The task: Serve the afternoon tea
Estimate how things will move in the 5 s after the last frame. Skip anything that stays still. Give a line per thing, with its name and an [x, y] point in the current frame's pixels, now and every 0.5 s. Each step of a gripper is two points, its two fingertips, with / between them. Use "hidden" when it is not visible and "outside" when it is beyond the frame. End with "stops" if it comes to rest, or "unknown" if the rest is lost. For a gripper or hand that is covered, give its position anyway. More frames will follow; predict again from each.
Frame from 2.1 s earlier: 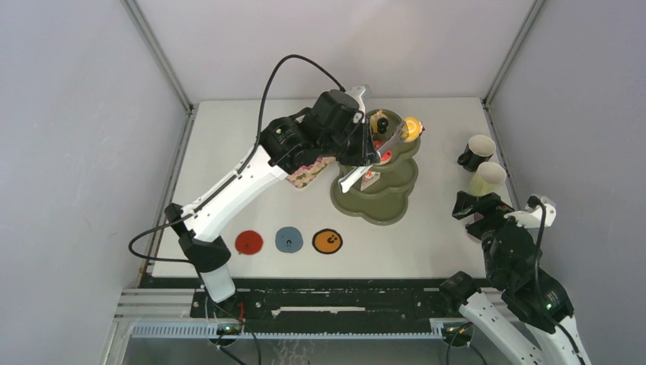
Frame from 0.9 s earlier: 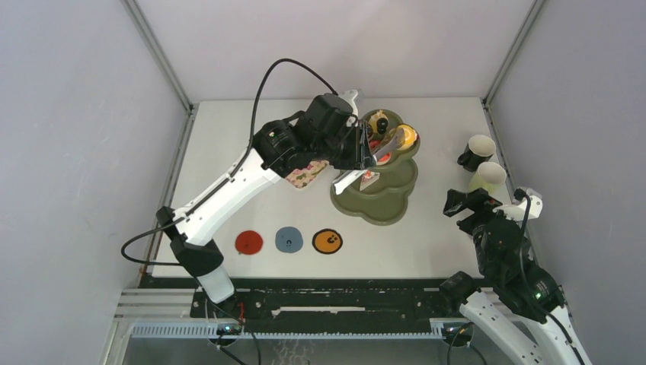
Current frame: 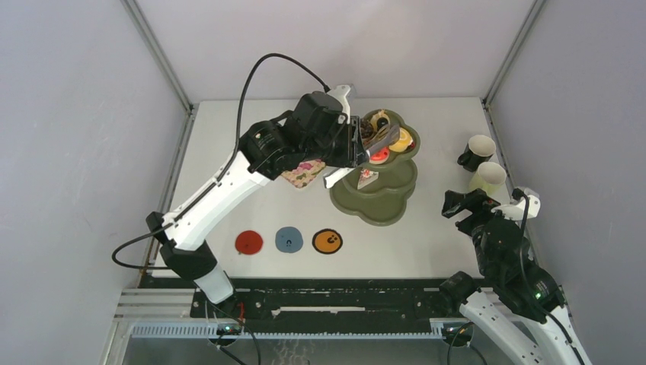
metal tongs with white handle: [362, 156] [345, 146] [267, 142] [290, 151] [299, 155] [302, 153] [299, 156] [283, 169] [282, 200] [306, 226] [350, 210]
chocolate layer cake slice: hidden hidden [325, 134] [325, 134] [325, 134] [325, 134] [320, 137] [306, 140] [320, 164] [355, 203] [398, 187]
robot's left gripper: [357, 156]/[367, 157] [341, 145]/[350, 146] [260, 144]/[268, 142] [286, 155]/[295, 154] [294, 154]/[304, 155] [297, 155]/[306, 156] [297, 158]/[302, 159] [278, 171]/[283, 172] [273, 205]/[279, 208] [295, 230]/[299, 234] [340, 215]/[344, 219]

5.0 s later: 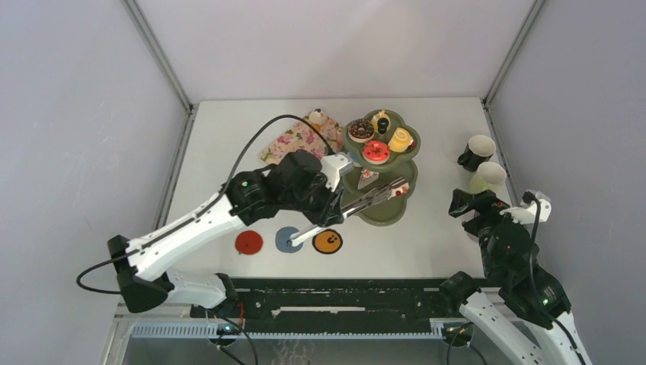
metal tongs with white handle: [349, 211] [367, 194] [366, 195] [364, 197] [363, 197] [362, 195] [364, 192] [366, 190] [357, 192] [320, 197] [291, 182]
chocolate layer cake slice: [398, 188] [412, 170] [406, 173] [401, 176] [398, 178] [398, 179] [399, 177] stops
robot's left gripper: [338, 215]/[342, 220] [359, 199]/[364, 203] [360, 200]/[365, 203] [356, 199]/[362, 204] [352, 198]/[360, 203] [350, 196]/[357, 202] [356, 190]/[363, 194] [356, 189]/[366, 196] [357, 192]/[360, 194] [317, 206]/[319, 208] [278, 170]/[282, 170]
robot's right gripper: [457, 190]/[482, 204] [463, 195]/[487, 210] [463, 195]/[487, 210] [462, 195]/[487, 210] [459, 194]/[484, 209] [456, 192]/[481, 206] [455, 192]/[480, 206] [455, 192]/[480, 206] [455, 192]/[480, 206] [455, 191]/[480, 206] [446, 184]/[471, 197]

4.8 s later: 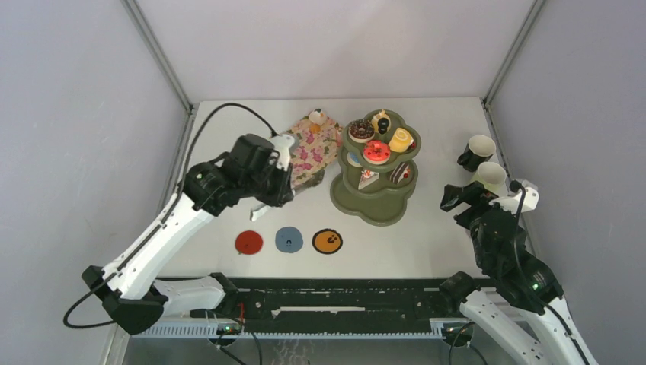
metal tongs with white handle: [287, 196] [299, 159] [312, 150] [321, 149] [321, 145] [313, 154] [318, 175] [340, 199] [360, 220] [372, 210] [373, 209]
small pink sweet: [336, 133] [336, 133] [336, 133] [336, 133] [332, 130] [326, 135] [336, 155] [360, 179] [384, 201] [390, 193] [390, 191]
robot's left gripper: [288, 194]/[292, 196] [298, 157]/[301, 157] [314, 148]/[321, 149] [320, 153]/[329, 153] [321, 151]/[330, 150] [318, 156]/[319, 156] [308, 204]/[311, 205] [331, 229]/[335, 231] [356, 223]/[360, 224] [371, 209]/[375, 211] [372, 208]/[376, 209]
robot's right gripper: [448, 186]/[474, 200] [446, 182]/[473, 194] [451, 177]/[477, 190] [452, 180]/[478, 194] [452, 180]/[478, 194] [450, 180]/[477, 194] [452, 179]/[478, 193] [457, 182]/[483, 196] [464, 189]/[490, 203] stops

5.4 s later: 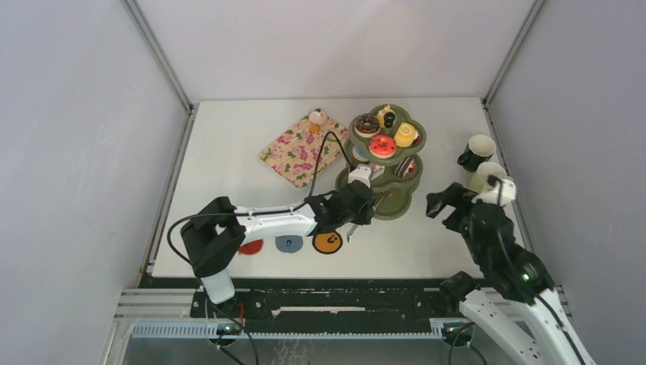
metal tongs with white handle: [368, 212] [365, 214] [363, 213] [365, 212] [374, 209] [374, 208] [374, 208] [372, 208] [352, 213] [305, 184] [292, 151]
robot's left gripper: [368, 211]/[372, 212] [364, 212]/[369, 213] [363, 212]/[367, 213] [364, 214]/[369, 216] [375, 208]/[379, 209] [374, 208]/[380, 210] [373, 209]/[381, 212] [374, 210]/[383, 214] [355, 221]/[362, 224] [311, 195]/[317, 196] [291, 153]/[299, 153]
robot's right gripper: [431, 194]/[459, 205] [432, 177]/[442, 189] [423, 167]/[432, 182] [415, 169]/[420, 177] [413, 171]/[417, 176] [414, 171]/[419, 178] [429, 170]/[435, 179] [430, 174]/[438, 186] [430, 178]/[440, 191] [427, 186]/[439, 198] [428, 188]/[440, 200]

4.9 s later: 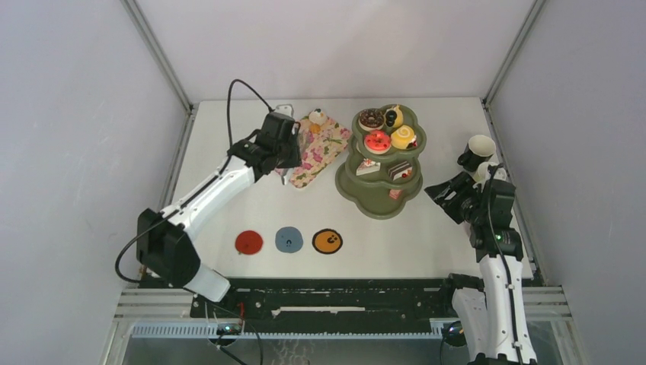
metal tongs with white handle: [292, 157] [296, 138] [305, 145] [307, 147] [305, 152] [299, 162] [300, 179] [314, 192] [324, 203] stops
small orange cookie: [315, 128] [315, 128] [315, 128] [315, 128] [312, 131] [307, 140] [312, 154] [330, 165] [342, 178] [349, 185] [351, 186]
robot's left gripper: [291, 159]/[299, 158] [294, 144]/[303, 144] [299, 150]/[310, 151] [301, 148]/[312, 149] [300, 149]/[309, 149] [295, 161]/[303, 161] [294, 173]/[303, 174] [312, 198]/[320, 200] [326, 208]/[333, 211] [327, 205]/[336, 208] [327, 203]/[337, 206]
robot's right gripper: [427, 189]/[439, 201] [436, 191]/[450, 203] [439, 193]/[455, 206] stops

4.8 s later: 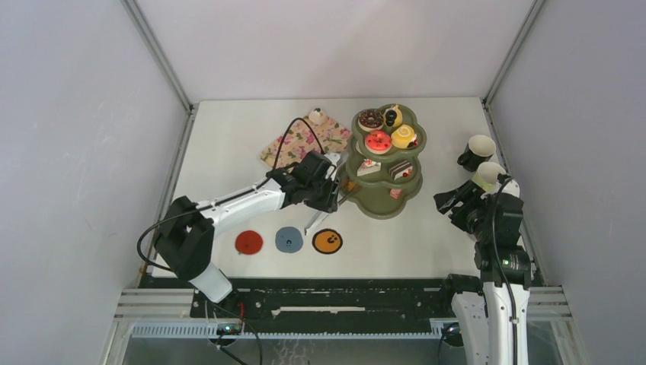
metal tongs with white handle: [328, 204] [326, 198] [306, 186] [291, 159] [299, 140] [308, 138] [312, 140] [311, 151] [307, 172] [308, 193] [320, 217]
small white cream cake: [316, 117] [316, 117] [316, 117] [316, 117] [316, 117] [316, 117] hidden hidden hidden [323, 158] [345, 182]
robot's left gripper: [326, 205]/[337, 209] [325, 200]/[333, 203] [312, 193]/[318, 194] [280, 162]/[285, 162] [298, 143]/[303, 143] [306, 142]/[316, 141] [311, 142]/[320, 140] [315, 146]/[315, 146] [312, 169]/[312, 169] [303, 198]/[303, 198] [320, 226]/[320, 226]

